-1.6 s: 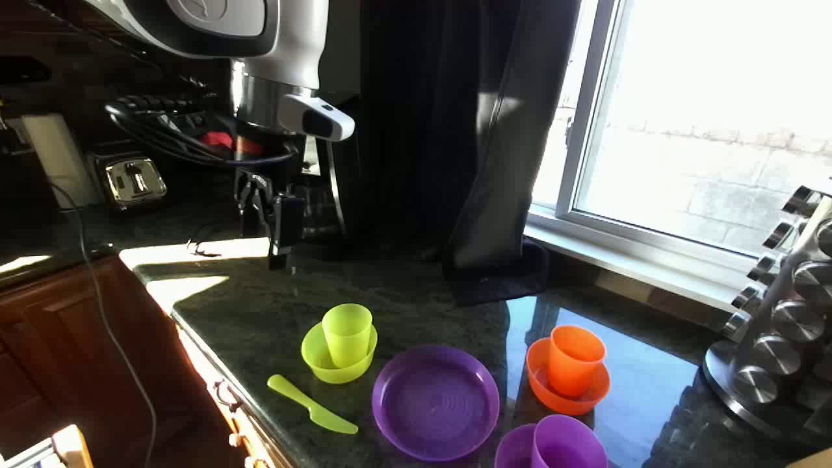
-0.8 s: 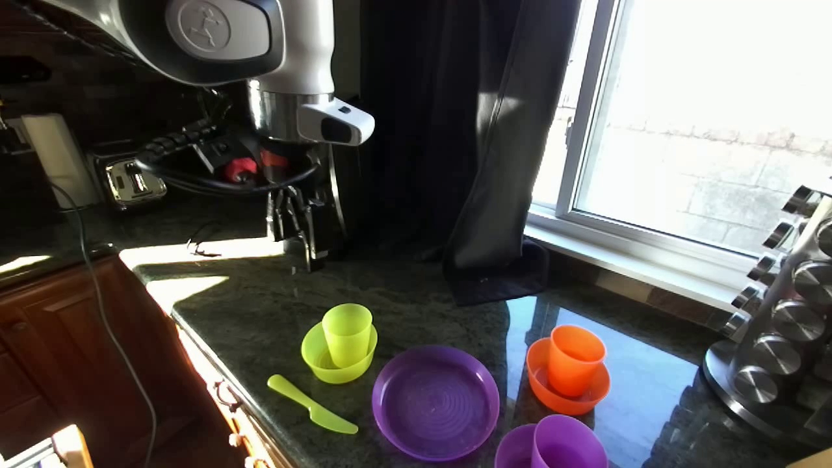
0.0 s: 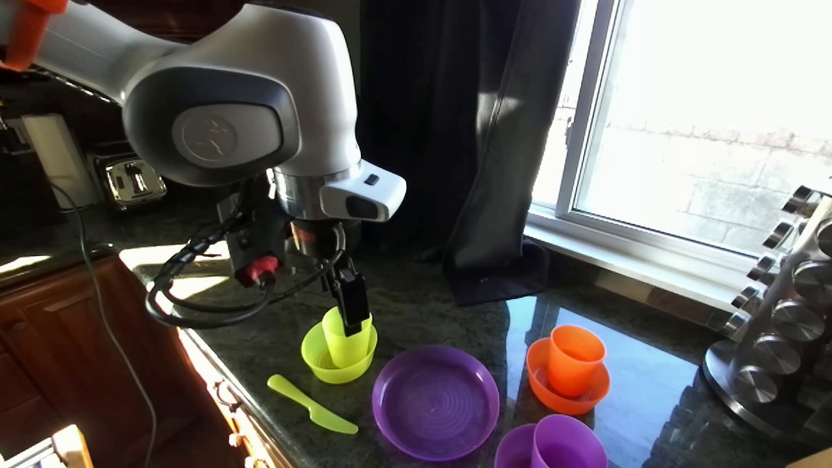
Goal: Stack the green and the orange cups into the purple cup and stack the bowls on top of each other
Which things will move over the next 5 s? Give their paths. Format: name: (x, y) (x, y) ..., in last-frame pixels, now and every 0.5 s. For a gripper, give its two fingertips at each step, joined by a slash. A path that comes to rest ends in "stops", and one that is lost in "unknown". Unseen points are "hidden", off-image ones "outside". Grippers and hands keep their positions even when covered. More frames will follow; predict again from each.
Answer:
green cup: (347, 335) (347, 335) (347, 335) (347, 335) (347, 335) (345, 329) (354, 310) (373, 286) (393, 261) (459, 253) (524, 270)
gripper: (353, 331)/(331, 291) (354, 333)/(331, 293) (352, 361)/(333, 318) (362, 369)/(343, 326) (360, 362)/(349, 337) (353, 344)/(352, 342) (348, 320)/(347, 318) (377, 279)/(376, 277) (400, 268)/(399, 265) (482, 270)/(480, 268) (544, 287)/(542, 285)

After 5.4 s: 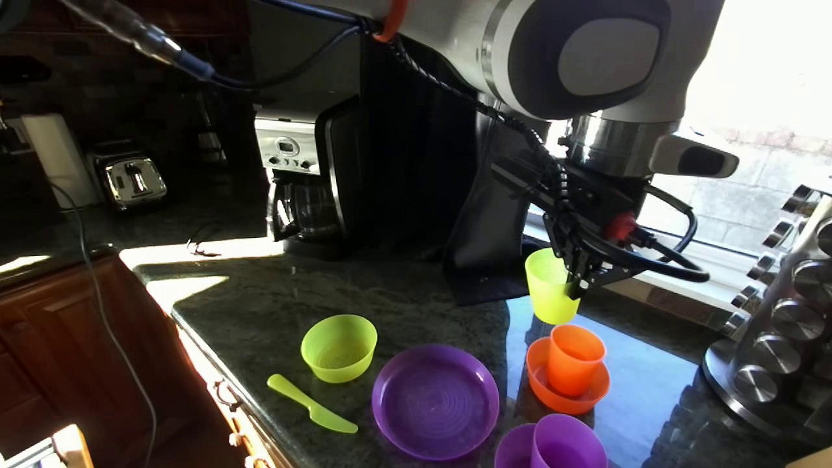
green cup: (554, 286) (575, 302) (596, 319) (587, 316) (585, 317) (578, 341) (576, 351) (576, 351) (572, 350) (564, 346) (573, 331)
orange cup: (575, 360) (575, 360) (575, 360) (575, 360) (575, 360) (575, 360) (575, 360) (575, 360) (571, 359) (562, 355) (570, 342)
gripper: (577, 299)/(574, 297) (601, 313)/(598, 311) (629, 337)/(626, 335) (613, 333)/(611, 330) (613, 331)/(610, 328) (606, 340)/(599, 334) (619, 362)/(582, 328) (623, 380)/(571, 331) (604, 383)/(578, 357) (584, 369)/(581, 365) (596, 343)/(593, 340)

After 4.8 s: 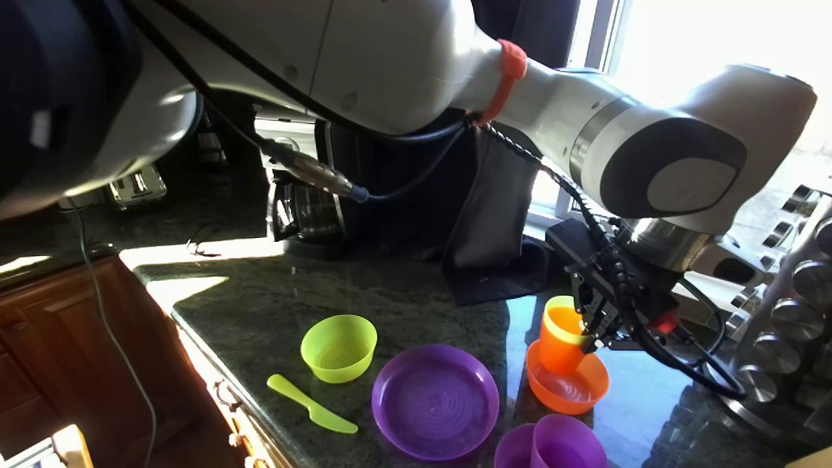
green cup: (567, 331) (581, 331) (576, 368) (567, 394) (575, 395) (579, 402) (575, 445) (575, 445) (575, 445) (573, 445) (567, 435)
orange cup: (564, 341) (579, 345) (572, 382) (561, 409) (569, 408) (574, 416) (572, 455) (572, 455) (572, 455) (571, 455) (563, 445)
gripper: (587, 354)/(584, 351) (615, 347)/(610, 342) (616, 406)/(609, 400) (597, 440)/(591, 433) (609, 435)/(603, 428) (614, 441)/(609, 435) outside/(592, 427) outside/(566, 423) outside/(569, 440) outside/(563, 456) outside

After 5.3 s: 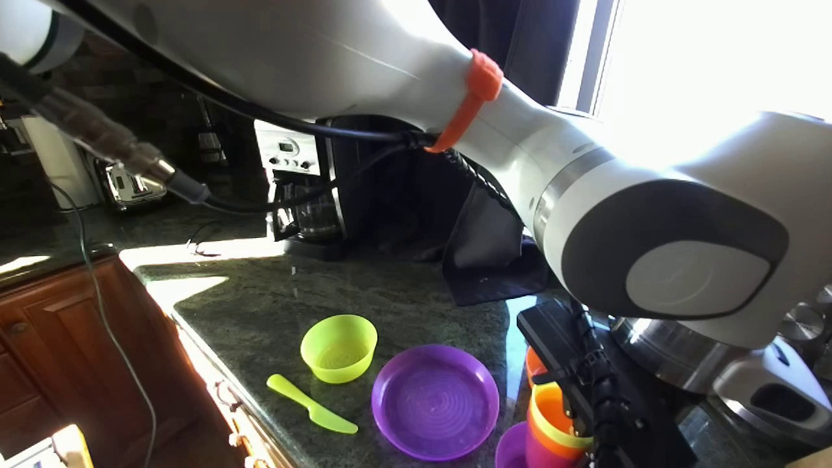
green cup: (563, 429) (568, 349) (484, 265) (434, 266) (425, 277) (426, 282) (426, 281) (426, 281) (426, 281) (426, 281) hidden
orange cup: (559, 439) (566, 362) (484, 274) (434, 273) (425, 284) stops
purple cup: (556, 447) (565, 376) (484, 285) (434, 282) (426, 292) stops
gripper: outside/(575, 466) (598, 395)/(592, 388) (506, 294)/(502, 290) (447, 283)/(443, 281) (440, 295)/(437, 293) (452, 290)/(432, 276) (499, 274)/(464, 244) (560, 338)/(522, 286) (545, 423)/(514, 354) (533, 449)/(505, 380) (532, 455)/(505, 389)

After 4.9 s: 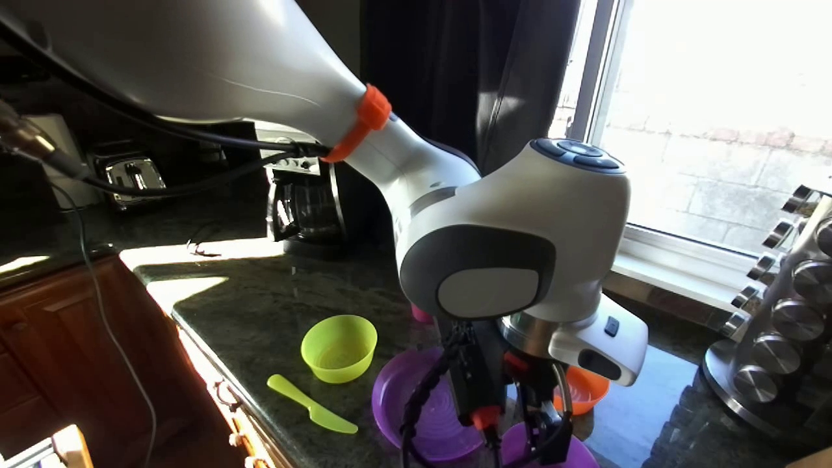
purple bowl: (546, 461) (548, 463) (560, 465) (585, 451) (584, 383) (563, 342) (570, 344) (573, 345) (570, 353) (568, 362) (566, 369)
gripper: (532, 454)/(505, 387) (524, 449)/(510, 413) (529, 433)/(527, 428) (556, 413)/(555, 411) (550, 344)/(549, 342) (534, 317)/(532, 315) (541, 321)/(539, 320) (544, 323)/(542, 321) (543, 334)/(538, 331) (574, 338)/(542, 317) (617, 380)/(567, 336)

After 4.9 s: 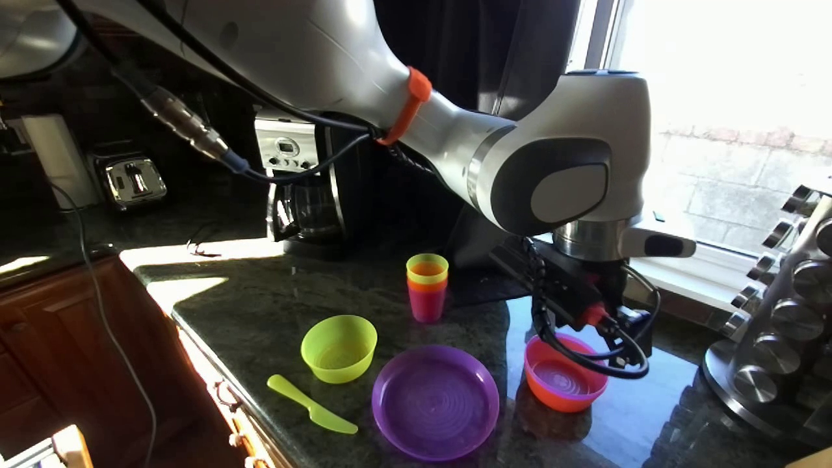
purple bowl: (566, 369) (566, 369) (566, 369) (566, 369) (566, 369) (559, 363) (519, 335) (432, 326) (355, 318) (340, 323) (338, 330)
orange bowl: (566, 376) (566, 376) (566, 376) (566, 376) (566, 376) (559, 370) (519, 342) (433, 333) (356, 325) (341, 329) (339, 337)
gripper: (615, 371)/(564, 329) (610, 423)/(563, 368) (589, 428)/(552, 371) (578, 427)/(551, 378) (568, 415)/(559, 398) (579, 398)/(577, 395) (547, 367)/(544, 364) (451, 351)/(449, 348) (385, 342)/(382, 339) (373, 341)/(371, 339) (368, 348)/(365, 346)

